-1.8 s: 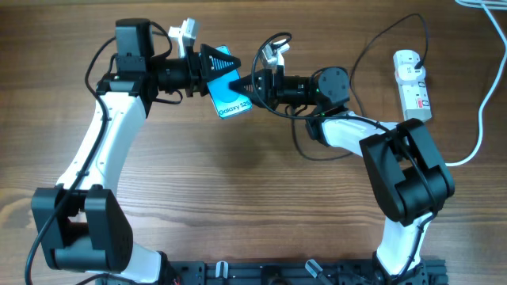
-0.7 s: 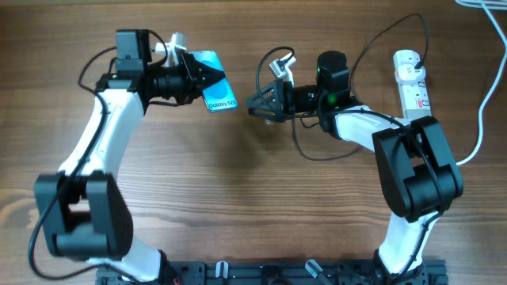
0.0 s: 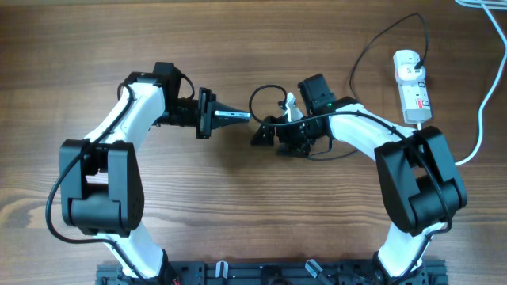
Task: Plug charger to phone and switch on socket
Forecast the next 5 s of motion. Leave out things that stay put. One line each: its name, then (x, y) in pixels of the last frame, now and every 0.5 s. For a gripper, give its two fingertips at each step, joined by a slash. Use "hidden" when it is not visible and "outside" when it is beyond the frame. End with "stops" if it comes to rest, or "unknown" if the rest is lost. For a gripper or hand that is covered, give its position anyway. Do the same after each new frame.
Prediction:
blue Galaxy S25 phone: (232, 115) (227, 112) (220, 113) (220, 113) (220, 114) (220, 114) (220, 115) (220, 115) (222, 101) (224, 92) (224, 91)
black charger cable: (359, 103) (360, 103) (362, 101) (364, 103) (365, 103) (365, 103) (365, 103) (365, 103) (367, 107) stops
robot's left gripper: (248, 117)/(248, 116) (234, 109)/(234, 108) (225, 112)/(226, 111) (225, 112)/(225, 111) (225, 113)/(225, 112) (225, 113)/(225, 112) (225, 113)/(225, 112) (225, 113)/(225, 112) (225, 109)/(226, 108) (233, 88)/(234, 88) (233, 88)/(234, 88)
robot's right gripper: (253, 144)/(278, 153) (304, 114)/(322, 112) (291, 119)/(298, 118) (294, 137)/(309, 133) (297, 129)/(302, 128) (296, 126)/(300, 125) (296, 124)/(299, 123) (297, 126)/(304, 124) (299, 127)/(300, 126) (304, 128)/(305, 128) (291, 136)/(298, 134)

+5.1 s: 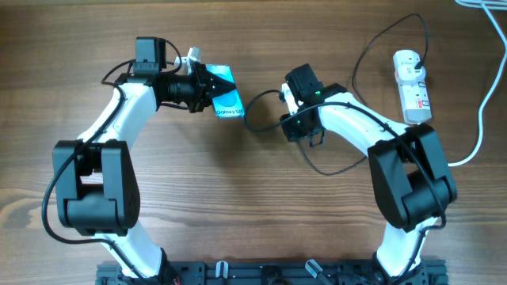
blue Galaxy S25 phone: (224, 91) (224, 91) (229, 90) (241, 89) (244, 88) (240, 92) (241, 95) (242, 95) (242, 95) (244, 94) (237, 95)
black charger cable: (367, 108) (366, 111) (360, 113) (347, 114) (337, 113) (334, 114) (332, 113) (330, 110) (330, 108) (331, 105) (332, 102)
robot's left gripper: (233, 88)/(234, 88) (233, 88)/(234, 88) (235, 84)/(235, 84) (253, 87)/(254, 86) (247, 85)/(247, 84) (248, 92)/(249, 92) (247, 94)/(247, 93) (249, 94)/(250, 93) (250, 92)/(250, 92) stops
robot's right gripper: (291, 134)/(296, 132) (300, 137)/(300, 137) (297, 145)/(297, 145) (292, 141)/(292, 141) (256, 143)/(256, 143) (255, 136)/(255, 136) (261, 145)/(261, 145) (254, 137)/(255, 137) (253, 136)/(253, 136) (254, 138)/(254, 138) (258, 141)/(259, 141)

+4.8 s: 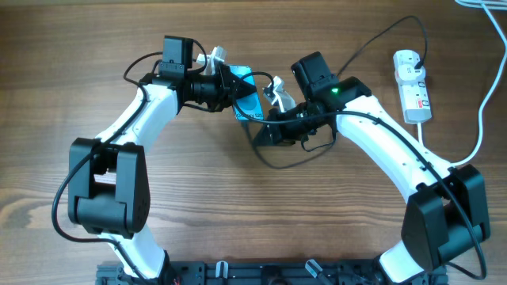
blue Galaxy S25 phone: (245, 93) (222, 98) (199, 102) (196, 103) (196, 103) (196, 103) (200, 98) (211, 86) (226, 75) (229, 67) (224, 60)
black charger cable: (331, 103) (334, 100) (336, 97) (343, 100) (350, 105) (348, 106) (343, 108) (337, 109) (333, 108) (329, 101) (329, 98)
robot's left gripper: (253, 91)/(254, 90) (219, 94)/(219, 94) (197, 97)/(198, 96) (197, 97)/(198, 97) (197, 99)/(198, 99) (197, 98)/(198, 97) (197, 98)/(198, 97) (222, 73)/(223, 72) (246, 69)/(246, 69) (246, 63)/(246, 63) (230, 55)/(230, 55)
robot's right gripper: (256, 142)/(256, 142) (245, 144)/(261, 138) (245, 127)/(253, 123) (242, 129)/(242, 128) (271, 141)/(272, 141) (264, 146)/(268, 145) (259, 150)/(260, 150) (253, 139)/(253, 139) (247, 131)/(247, 131) (242, 117)/(242, 117) (246, 104)/(246, 104)

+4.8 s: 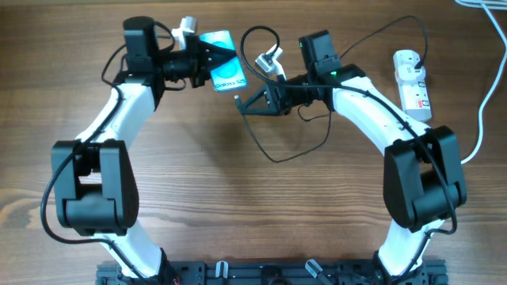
blue Galaxy S25 phone: (223, 61) (226, 59) (229, 57) (228, 55) (226, 54) (217, 55) (215, 48) stops
black charger cable: (329, 99) (330, 97) (332, 95) (332, 93) (331, 90) (331, 90) (328, 89) stops
robot's left gripper: (234, 56)/(234, 56) (239, 56)/(239, 56) (242, 52)/(242, 51) (240, 50)/(240, 49) (237, 48)/(237, 47) (226, 49)/(226, 48) (224, 42)/(224, 41) (223, 41)/(223, 41) stops
robot's right gripper: (241, 109)/(241, 109) (245, 103)/(245, 103) (244, 99)/(244, 99) (243, 97)/(243, 97) (242, 91)/(242, 91) (239, 92)/(239, 92) (233, 88)/(233, 88) (231, 84)/(231, 84) stops

